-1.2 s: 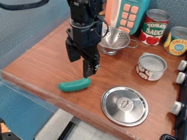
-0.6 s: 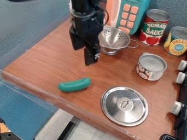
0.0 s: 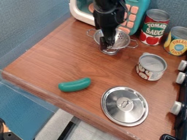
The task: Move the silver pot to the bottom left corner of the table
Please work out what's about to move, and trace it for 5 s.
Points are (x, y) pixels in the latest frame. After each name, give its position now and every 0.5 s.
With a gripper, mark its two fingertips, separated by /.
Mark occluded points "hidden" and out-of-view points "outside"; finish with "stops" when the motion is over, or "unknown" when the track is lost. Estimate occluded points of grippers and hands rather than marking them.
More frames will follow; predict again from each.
silver colander pot: (112, 40) (112, 40) (112, 40) (112, 39) (108, 42) (81, 31) (47, 37) (31, 48) (29, 57) (29, 59) (30, 60)
black robot gripper: (104, 49)/(98, 32) (113, 53)/(110, 36) (115, 58)/(113, 45) (114, 53)/(112, 48) (110, 55)/(109, 51) (86, 44)/(84, 40) (56, 50)/(54, 46) (42, 61)/(39, 57) (41, 69)/(37, 63) (43, 73)/(35, 63) (48, 77)/(34, 59)

